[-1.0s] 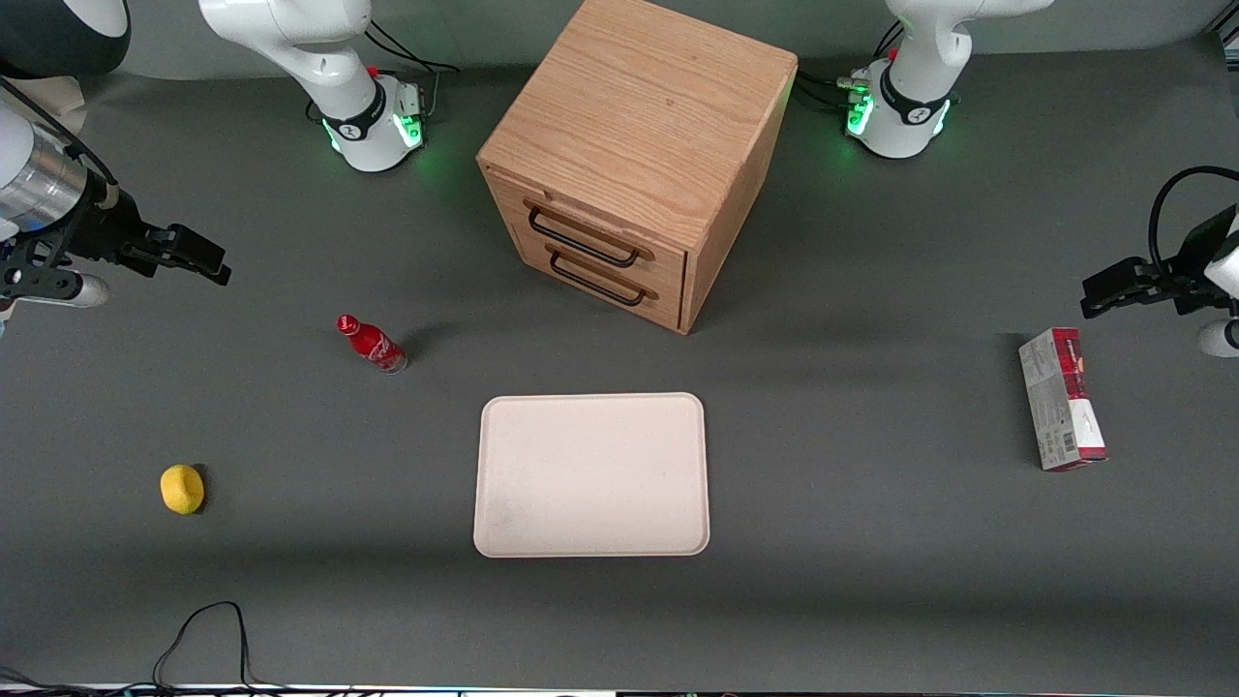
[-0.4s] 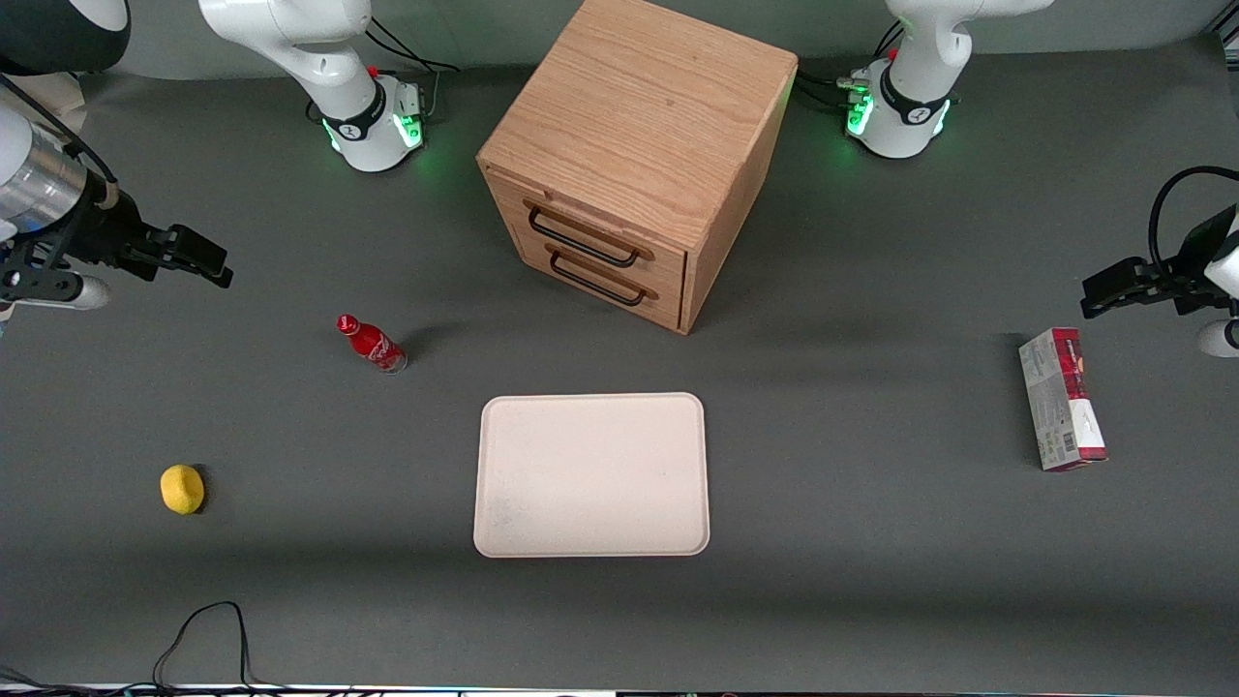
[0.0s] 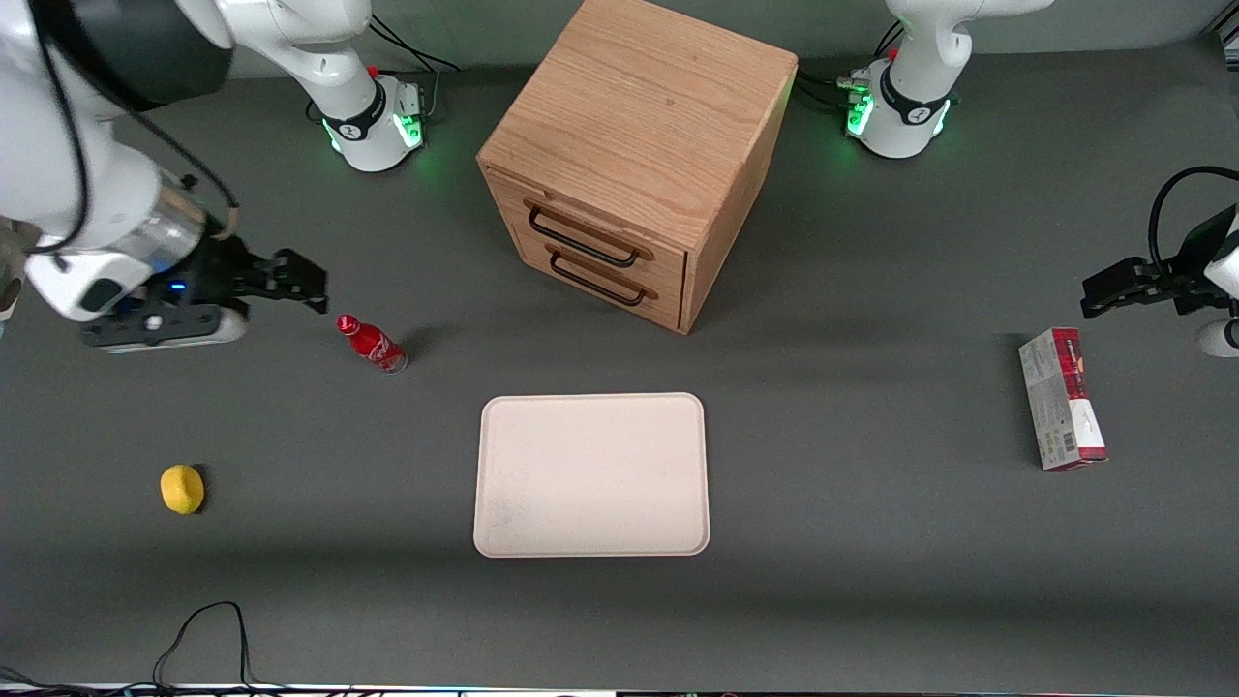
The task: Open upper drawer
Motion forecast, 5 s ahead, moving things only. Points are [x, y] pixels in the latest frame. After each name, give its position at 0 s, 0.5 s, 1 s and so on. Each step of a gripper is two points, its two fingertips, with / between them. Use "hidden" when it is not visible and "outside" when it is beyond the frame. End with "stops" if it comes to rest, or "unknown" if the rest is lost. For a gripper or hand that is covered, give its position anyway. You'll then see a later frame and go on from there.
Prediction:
wooden upper drawer with black handle: [629, 159] [629, 159] [629, 159] [629, 159] [629, 159] [629, 159] [626, 163] [618, 180] [598, 216] [577, 252] [561, 280]
gripper: [251, 314]/[324, 306] [409, 272]/[473, 230] [503, 264]/[541, 206] [543, 278]/[573, 221] [550, 283]/[578, 228] [550, 294]/[576, 240] [549, 300]/[574, 247] [534, 318]/[559, 264] [498, 357]/[527, 303] [475, 397]/[507, 343] [437, 421]/[476, 369]

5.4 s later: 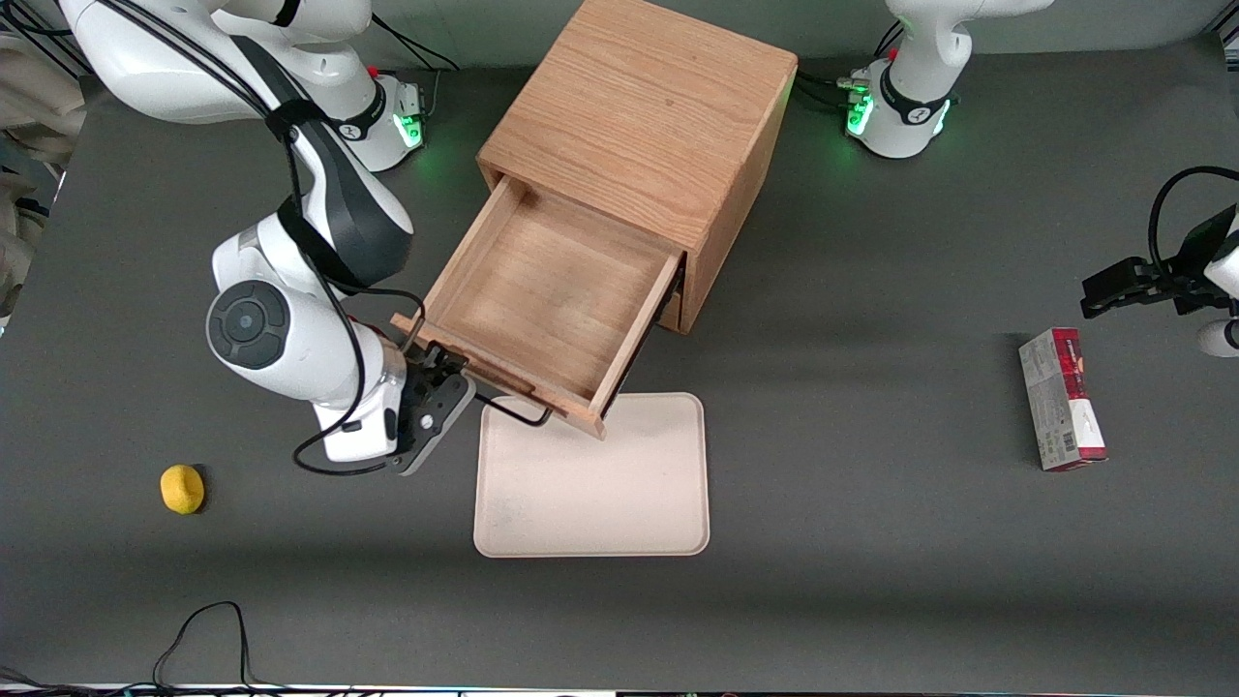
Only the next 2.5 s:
gripper: [421, 437]/[462, 384] [328, 480]/[386, 427] [224, 386]/[296, 358] [146, 285]/[215, 279] [170, 258]/[239, 257] [178, 249]/[250, 250]

